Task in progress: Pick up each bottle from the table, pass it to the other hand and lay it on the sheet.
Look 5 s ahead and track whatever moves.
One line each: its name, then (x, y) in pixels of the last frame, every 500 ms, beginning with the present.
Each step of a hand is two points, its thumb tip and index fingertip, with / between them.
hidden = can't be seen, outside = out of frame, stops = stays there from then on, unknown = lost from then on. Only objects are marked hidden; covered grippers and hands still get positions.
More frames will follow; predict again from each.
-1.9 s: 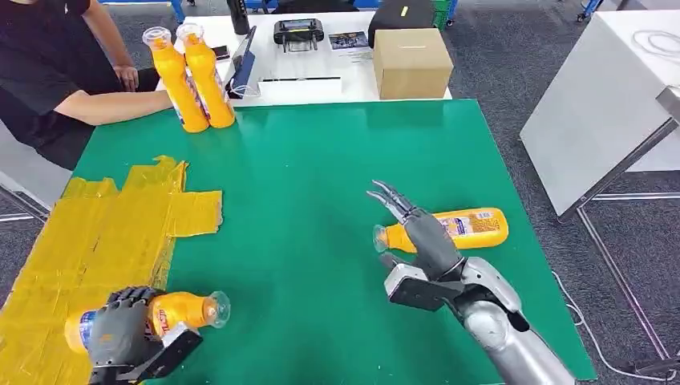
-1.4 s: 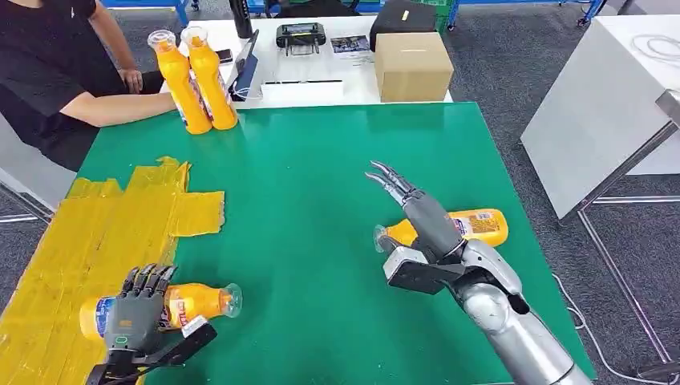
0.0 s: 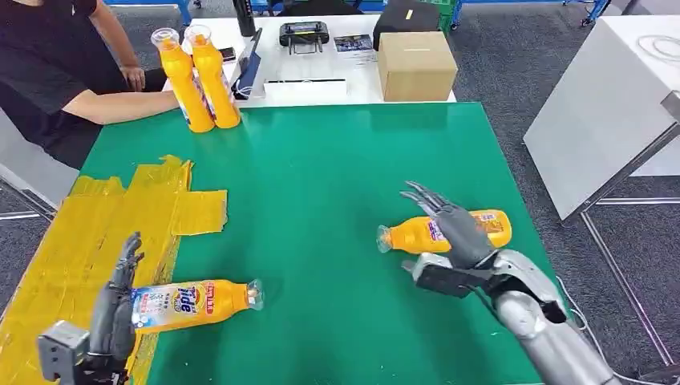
orange detergent bottle: (185, 305) (185, 305) (185, 305) (178, 299) (88, 254) (11, 189) (66, 93) (147, 83) (153, 84) stops
left robot hand: (130, 296)/(137, 234) (106, 289)/(104, 223) (101, 280)/(105, 213) (104, 271)/(113, 203) (108, 267)/(116, 200) (111, 265)/(119, 198) (112, 264)/(120, 197) (120, 260)/(129, 192) (135, 249)/(144, 182) (139, 247)/(149, 180) (143, 247)/(152, 181)
right robot hand: (404, 264)/(401, 192) (503, 255)/(496, 185) (517, 254)/(504, 187) (502, 252)/(482, 190) (499, 250)/(475, 189) (497, 250)/(472, 189) (498, 249)/(473, 189) (497, 249)/(474, 190) (480, 257)/(464, 205) (479, 257)/(467, 211) (470, 256)/(464, 213)
human hand on the left: (188, 94)/(202, 102) (169, 100)/(182, 109) (147, 172)/(139, 187) (138, 270)/(108, 297) outside outside (86, 117)/(107, 134) (149, 106)/(167, 127) (148, 102)/(164, 127) (150, 104)/(168, 129) (152, 106)/(171, 131)

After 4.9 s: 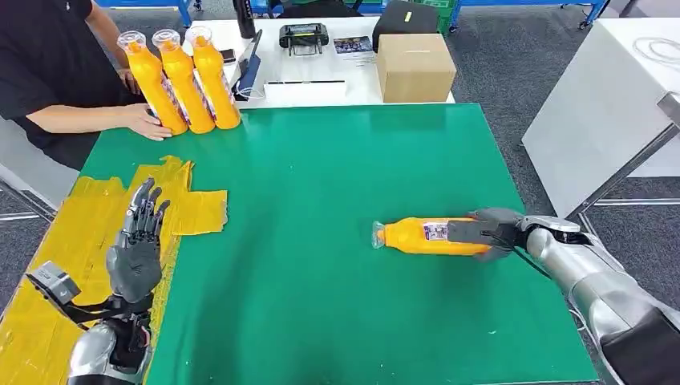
orange detergent bottle: (438, 236) (412, 217) (386, 199) (354, 189) (290, 198) (207, 232) (180, 266) (175, 275) (175, 277) (177, 281) (183, 289)
left robot hand: (142, 245)/(152, 179) (145, 257)/(153, 191) (147, 269)/(155, 203) (170, 280)/(165, 212) (208, 293)/(187, 218) (215, 289)/(190, 217) (213, 289)/(195, 217) (211, 294)/(192, 223) (211, 296)/(194, 236) (214, 299)/(199, 248) (221, 304)/(201, 252)
right robot hand: (477, 257)/(469, 215) (443, 249)/(445, 208) (408, 241)/(422, 201) (369, 237)/(391, 197) (312, 250)/(331, 205) (239, 287)/(256, 238) (213, 326)/(226, 272) (209, 336)/(224, 281) (208, 338)/(223, 282) (221, 334)/(229, 276) (252, 322)/(245, 259)

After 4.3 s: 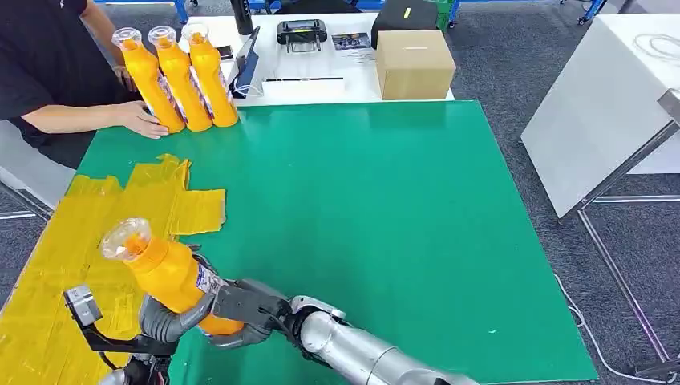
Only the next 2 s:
orange detergent bottle: (175, 278) (181, 286) (175, 294) (153, 303) (140, 308)
left robot hand: (211, 297)/(198, 247) (218, 302)/(200, 251) (210, 310)/(195, 257) (180, 321)/(177, 266) (161, 328)/(166, 271)
right robot hand: (208, 339)/(223, 283) (239, 327)/(239, 266) (290, 299)/(276, 239) (368, 249)/(346, 198) (415, 219)/(388, 173)

